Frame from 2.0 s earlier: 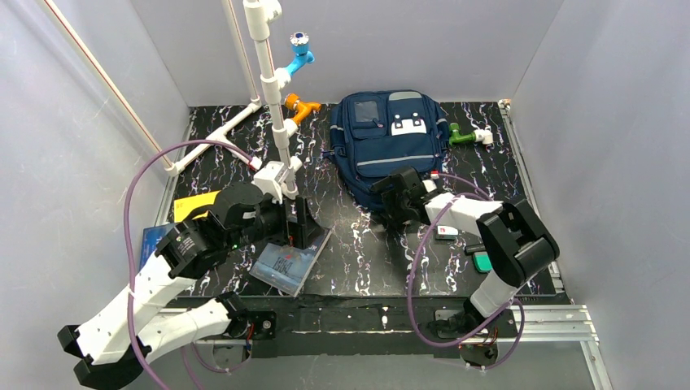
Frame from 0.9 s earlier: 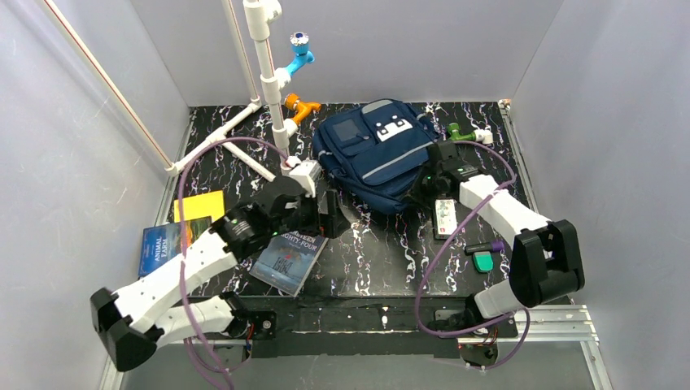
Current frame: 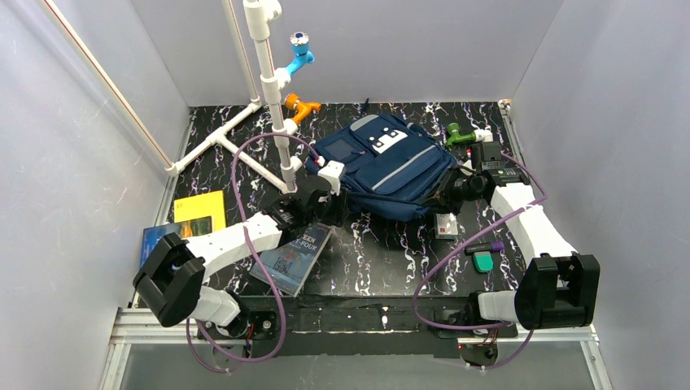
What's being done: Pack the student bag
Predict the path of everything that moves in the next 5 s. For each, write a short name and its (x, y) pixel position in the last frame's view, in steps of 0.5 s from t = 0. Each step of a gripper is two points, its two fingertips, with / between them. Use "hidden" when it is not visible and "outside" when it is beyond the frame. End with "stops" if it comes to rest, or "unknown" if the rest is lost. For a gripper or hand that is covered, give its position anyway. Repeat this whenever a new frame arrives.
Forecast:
navy blue backpack: (384, 166) (383, 164) (383, 163) (383, 163) (388, 167) (384, 176) (385, 181) (386, 179) (384, 178) stops
left gripper: (349, 209)/(344, 223) (351, 201)/(347, 212) (349, 198)/(345, 208) (350, 197)/(346, 207) (356, 201)/(352, 212) (364, 219)/(359, 228) (373, 228)/(367, 236) (374, 229)/(365, 241) (359, 230)/(347, 250) (357, 229)/(350, 240) (357, 219)/(352, 229)
right gripper: (429, 196)/(433, 203) (429, 194)/(433, 200) (428, 193)/(432, 199) (428, 193)/(433, 199) (431, 192)/(435, 199) (426, 201)/(430, 207) (428, 210)/(433, 216) (431, 213)/(436, 220) (429, 210)/(433, 216) (429, 206)/(433, 213) (428, 197)/(433, 203)

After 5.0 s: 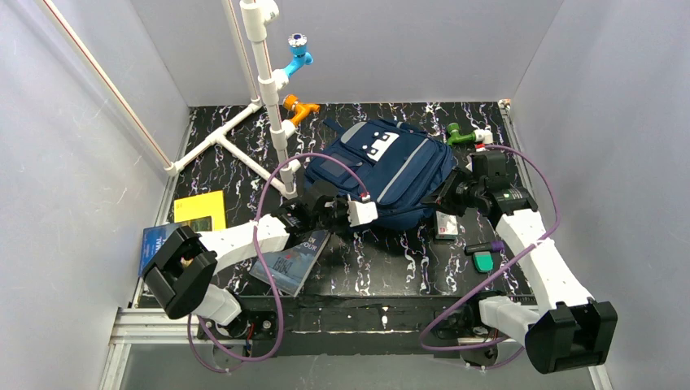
left gripper: (357, 219)/(351, 229) (363, 220)/(356, 229) (365, 216)/(355, 229) (365, 213)/(356, 224) (364, 213)/(355, 224) (364, 213)/(355, 224) (364, 211)/(356, 222) (363, 209)/(354, 219) (360, 208)/(352, 219) (384, 223)/(374, 235) (401, 223)/(392, 236)
right gripper: (428, 197)/(432, 204) (433, 182)/(453, 190) (377, 204)/(395, 213) (369, 215)/(380, 226) (365, 215)/(375, 226) (365, 215)/(374, 225) (381, 211)/(388, 219) (405, 206)/(412, 213) (416, 204)/(422, 211) (418, 211)/(425, 217) (424, 211)/(433, 218)

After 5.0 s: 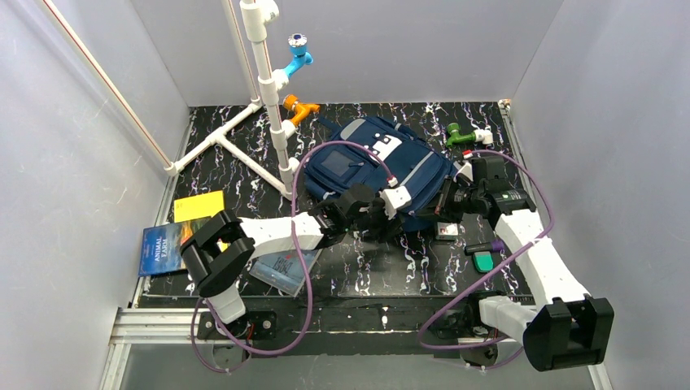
navy blue backpack: (381, 172) (379, 172) (379, 172) (378, 172) (380, 172) (382, 172) (385, 172) (382, 172) (381, 172) (366, 171) (362, 177)
left gripper: (402, 223)/(392, 236) (396, 221)/(387, 234) (395, 221)/(386, 234) (395, 221)/(386, 234) (395, 221)/(387, 234) (388, 229)/(375, 244) (385, 234)/(369, 251) (393, 232)/(380, 247) (392, 229)/(381, 244) (357, 211)/(351, 221) (370, 220)/(362, 230)
right gripper: (425, 211)/(433, 218) (421, 213)/(431, 220) (415, 217)/(425, 224) (412, 218)/(421, 227) (407, 220)/(416, 229) (390, 215)/(397, 226) (389, 217)/(395, 229) (399, 223)/(405, 233) (401, 222)/(408, 232) (407, 213)/(411, 223) (404, 218)/(409, 227)

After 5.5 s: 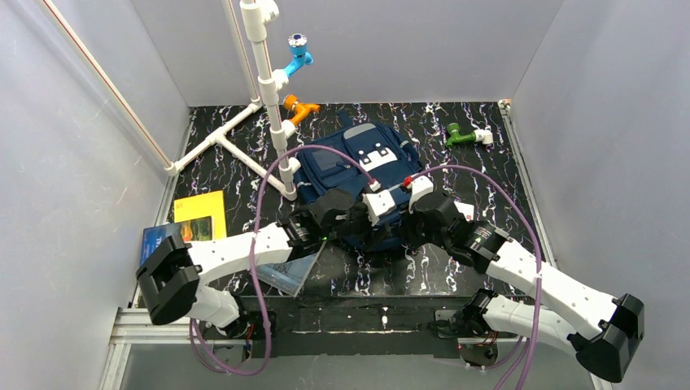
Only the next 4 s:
navy blue backpack: (360, 183) (358, 185) (355, 189) (353, 193) stops
left gripper: (387, 231)/(376, 241) (372, 230)/(363, 240) (349, 229)/(341, 238) (334, 226)/(326, 235) stops
right gripper: (400, 223)/(405, 233) (404, 214)/(409, 224) (407, 207)/(411, 217) (418, 207)/(425, 222) (400, 221)/(413, 239) (386, 219)/(405, 235) (383, 216)/(398, 228) (380, 218)/(389, 225) (378, 219)/(384, 224)

